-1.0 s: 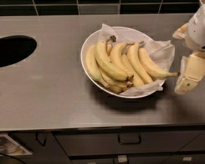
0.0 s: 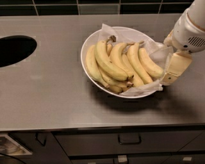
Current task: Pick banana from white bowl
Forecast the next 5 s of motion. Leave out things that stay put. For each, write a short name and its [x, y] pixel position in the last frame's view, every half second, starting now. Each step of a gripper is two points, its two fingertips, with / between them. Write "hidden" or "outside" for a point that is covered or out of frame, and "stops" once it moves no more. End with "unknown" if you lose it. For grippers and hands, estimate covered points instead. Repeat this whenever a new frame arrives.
robot gripper: [162, 83]/[165, 44] [159, 77]/[162, 48] [158, 72]/[163, 46] [159, 71]/[165, 43] [157, 71]/[164, 45] [155, 72]/[161, 48] [152, 75]/[158, 52] [150, 78]/[155, 55] [149, 80]/[154, 58] [149, 81]/[154, 61] [150, 81]/[155, 65]

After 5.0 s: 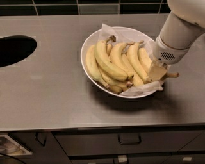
yellow banana: [154, 68] [156, 66] [157, 63] [163, 62] [170, 60] [179, 49] [195, 31] [200, 30] [204, 28] [196, 33] [185, 42]
robot gripper: [150, 81]/[155, 65] [153, 78]/[157, 63] [157, 74]/[160, 61] [163, 74]/[167, 61] [169, 73]/[173, 60] [178, 63]/[182, 49] [193, 46]/[201, 29] [199, 43]/[203, 27] [204, 40]/[204, 25] [198, 46]/[203, 29] [191, 57]/[197, 36]

